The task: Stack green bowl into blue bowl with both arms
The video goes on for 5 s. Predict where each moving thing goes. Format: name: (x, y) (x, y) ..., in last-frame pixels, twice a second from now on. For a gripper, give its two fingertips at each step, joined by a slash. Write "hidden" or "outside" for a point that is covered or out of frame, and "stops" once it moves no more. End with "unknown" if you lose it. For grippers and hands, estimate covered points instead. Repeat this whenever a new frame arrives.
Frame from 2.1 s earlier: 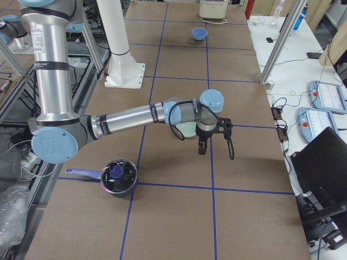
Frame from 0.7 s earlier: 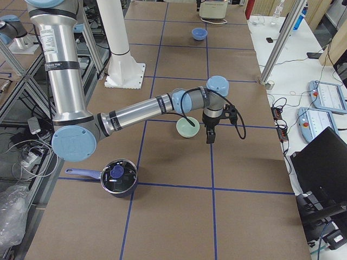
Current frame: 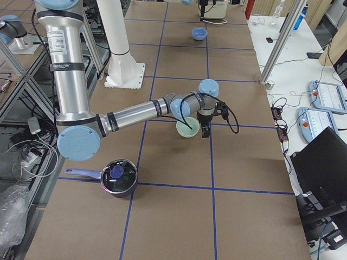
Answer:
green bowl: (188, 128) (188, 128) (188, 128) (188, 128) (188, 128) (188, 128) (188, 128) (189, 126) (190, 122) (199, 102) (197, 85)
blue bowl: (200, 34) (200, 34) (200, 34) (200, 34) (200, 34) (200, 34) (200, 35) (201, 37) (203, 41) (200, 54) (197, 63)
left gripper (near arm): (205, 138)/(208, 135) (204, 139)/(208, 137) (203, 141)/(207, 138) (200, 140)/(204, 137) (197, 139)/(201, 136) (194, 138)/(199, 136) (195, 138)/(198, 137) (195, 136)/(198, 135) (197, 132)/(200, 131) (206, 112)/(209, 110) (204, 94)/(207, 93)
right gripper (far arm): (201, 21)/(202, 19) (201, 25)/(202, 23) (201, 29)/(202, 27) (200, 30)/(201, 28) (199, 31)/(200, 29) (198, 32)/(199, 30) (199, 32)/(199, 30) (200, 34)/(200, 32) (201, 38)/(201, 37) (197, 51)/(198, 49) (193, 59)/(195, 57)

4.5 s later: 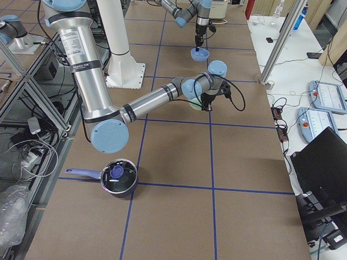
green bowl: (200, 101) (197, 85) (195, 69) (195, 60) (194, 55) (194, 59) (194, 64) (193, 66) (193, 68) (193, 70) (193, 71)
blue bowl: (200, 55) (197, 63) (194, 72) stops
left gripper (near arm): (207, 111)/(209, 110) (204, 93)/(207, 93) (201, 77)/(204, 76) (199, 68)/(202, 67) (197, 62)/(200, 62) (197, 66)/(200, 66) (197, 71)/(200, 70) (197, 73)/(199, 72) (196, 75)/(199, 74) stops
right gripper (far arm): (197, 51)/(198, 49) (193, 59)/(195, 58) (190, 67)/(191, 65) (190, 69)/(191, 68) (191, 63)/(193, 61) (198, 50)/(201, 48) (207, 35)/(209, 33) stops

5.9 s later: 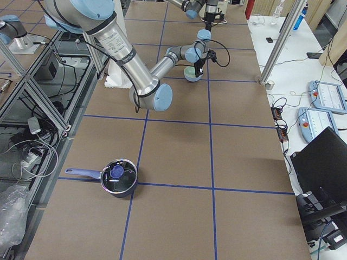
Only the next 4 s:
left gripper (near arm): (196, 77)/(202, 75) (205, 86)/(210, 84) (213, 96)/(217, 93) (221, 106)/(224, 103) (212, 130)/(215, 127) (203, 155)/(205, 151) (196, 173)/(197, 170) (195, 175)/(196, 171) (194, 177)/(195, 173)
right gripper (far arm): (207, 32)/(209, 31) (209, 27)/(211, 25) (211, 21)/(213, 19) (213, 15)/(214, 14) outside outside outside outside outside

